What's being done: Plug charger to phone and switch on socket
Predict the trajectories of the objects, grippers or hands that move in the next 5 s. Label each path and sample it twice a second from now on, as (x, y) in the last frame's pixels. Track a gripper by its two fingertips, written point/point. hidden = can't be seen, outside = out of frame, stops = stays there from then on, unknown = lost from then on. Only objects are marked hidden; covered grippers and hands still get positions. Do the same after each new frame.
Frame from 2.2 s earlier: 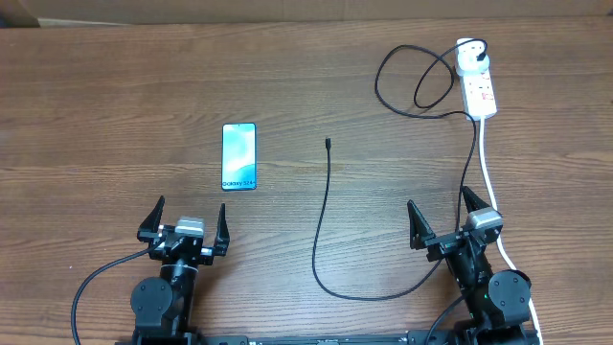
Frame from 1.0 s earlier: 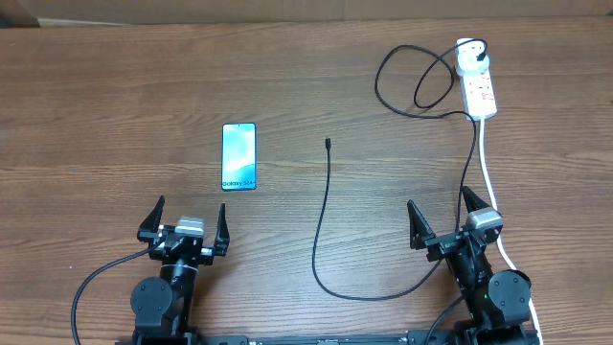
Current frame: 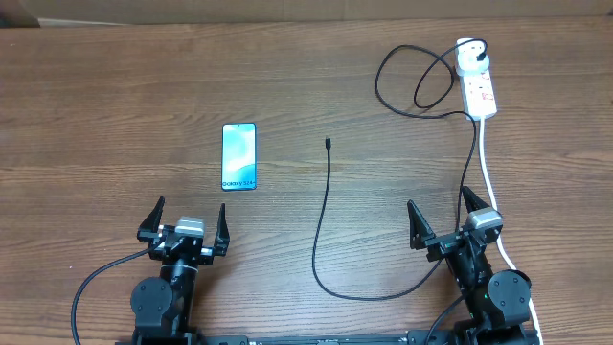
robot's left gripper: (166, 198)/(219, 205) (166, 198)/(219, 205) (166, 198)/(219, 205) (166, 198)/(219, 205) (166, 198)/(219, 205) (166, 198)/(219, 204) (161, 193)/(217, 199) (161, 166)/(218, 175) (162, 141)/(218, 143) (180, 138)/(228, 137) (203, 133)/(239, 127)
robot's right gripper: (411, 204)/(460, 189) (411, 204)/(460, 189) (411, 204)/(460, 189) (411, 204)/(460, 189) (411, 204)/(460, 189) (411, 204)/(460, 189) (411, 204)/(460, 189) (410, 210)/(458, 194) (418, 206)/(468, 189) (410, 170)/(461, 166) (390, 166)/(437, 167)

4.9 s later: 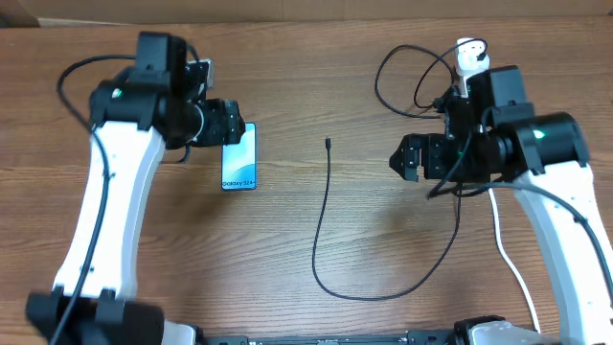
robot's left gripper: (201, 133)/(240, 128) (216, 140)/(256, 139) (214, 149)/(256, 151) (218, 154)/(257, 155) (219, 155)/(257, 151) (219, 151)/(258, 150) (218, 152)/(256, 151) (223, 157)/(258, 154) (227, 157)/(256, 154) (224, 163)/(253, 157) (223, 157)/(251, 147)
robot's right gripper: (392, 166)/(439, 166) (387, 166)/(433, 168) (387, 165)/(433, 167) (387, 164)/(433, 166) (387, 164)/(432, 165) (387, 164)/(432, 165) (387, 164)/(432, 165) (387, 163)/(432, 164) (386, 161)/(432, 163) (386, 157)/(431, 158) (376, 144)/(418, 150)

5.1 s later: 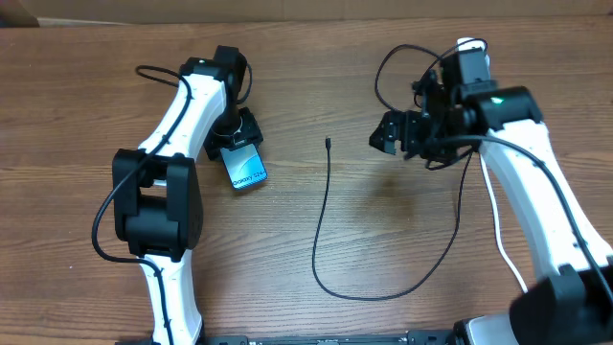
blue-screen smartphone: (239, 156) (234, 152) (235, 126) (234, 126) (234, 126) (235, 126) (242, 127) (245, 124) (250, 117) (257, 111) (259, 108)
robot's left gripper: (224, 158)/(251, 146) (221, 154)/(245, 139) (219, 125)/(244, 109) (218, 126)/(242, 110) (218, 126)/(242, 110) (219, 126)/(243, 110) (229, 129)/(252, 111) (238, 131)/(256, 108) (244, 125)/(254, 95) (254, 122)/(260, 89) (257, 122)/(261, 88)
robot's right gripper: (371, 144)/(411, 150) (346, 146)/(375, 147) (328, 155)/(345, 153) (324, 154)/(338, 153) (326, 156)/(337, 154) (325, 157)/(335, 155) (342, 158)/(354, 158) (344, 163)/(358, 164) (344, 163)/(358, 164) (343, 163)/(360, 164) (339, 133)/(362, 136)

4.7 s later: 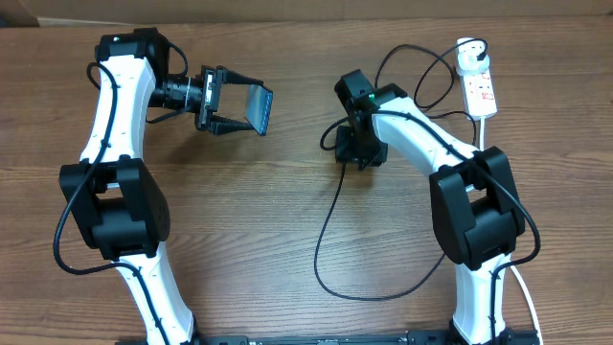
blue-screen smartphone: (258, 109) (259, 107) (258, 106) (254, 110) (253, 109) (253, 110) (253, 110) (255, 111) (272, 103) (296, 76) (297, 48)
robot's left gripper: (255, 120)/(260, 87) (258, 121)/(261, 87) (254, 120)/(259, 87) (250, 122)/(257, 90) (251, 122)/(257, 90) (251, 122)/(257, 90) (251, 122)/(257, 90) (252, 121)/(257, 89) (250, 118)/(259, 69) (255, 81)/(263, 50) (265, 73)/(263, 42)
robot's right gripper: (342, 159)/(361, 161) (340, 120)/(365, 123) (315, 113)/(338, 114) (281, 115)/(306, 113) (257, 110)/(284, 109) (255, 105)/(277, 106) (260, 105)/(269, 105) (266, 105)/(266, 105) (280, 106)/(280, 106) (323, 60)/(323, 60) (317, 46)/(317, 46)

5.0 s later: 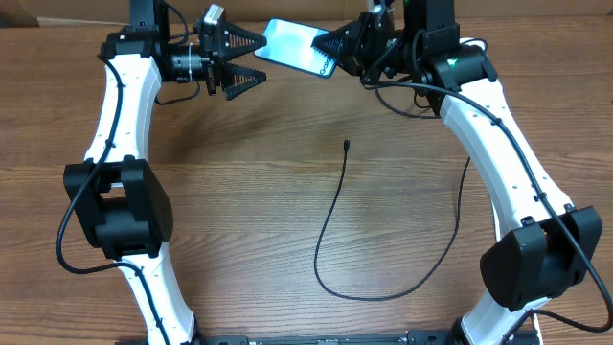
blue-screen smartphone: (297, 48) (274, 45) (262, 51) (250, 55) (246, 57) (243, 54) (246, 54) (251, 55) (251, 52) (241, 66) (250, 107)
robot's left gripper: (265, 73)/(263, 42) (266, 69)/(262, 39) (265, 69)/(262, 40) (263, 58)/(263, 33) (262, 48)/(263, 33) (260, 38)/(260, 36) (262, 37)/(262, 37) (260, 38)/(260, 37) (253, 39)/(253, 39) (233, 53)/(233, 53) (254, 101)/(254, 101)
robot's right gripper: (317, 46)/(317, 46) (290, 49)/(290, 49) (279, 53)/(279, 53) (266, 66)/(266, 66) (250, 84)/(251, 84) (247, 82)/(247, 83) (244, 85)/(253, 92) (270, 86)/(283, 95) (338, 93)/(354, 104) (362, 122)/(383, 127) (360, 146)/(379, 151)

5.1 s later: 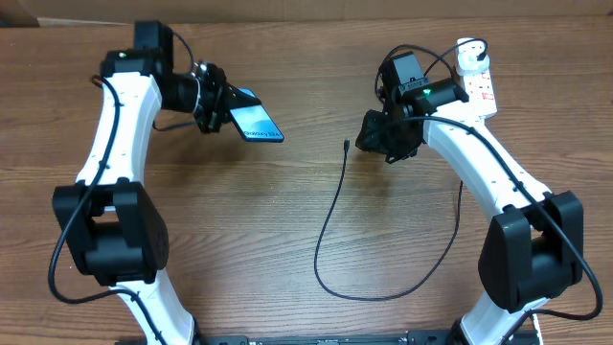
robot's left gripper: (260, 107)/(260, 107) (271, 113)/(272, 113) (264, 104)/(264, 104) (251, 101)/(251, 101) stops
robot's right gripper: (358, 145)/(378, 149) (348, 140)/(364, 142) (348, 149)/(363, 150) (341, 160)/(355, 160) (340, 158)/(353, 158) (347, 158)/(347, 158) (347, 174)/(347, 174) (332, 175)/(336, 172) (334, 175)/(334, 175) (328, 169)/(328, 169) (311, 172)/(311, 172)

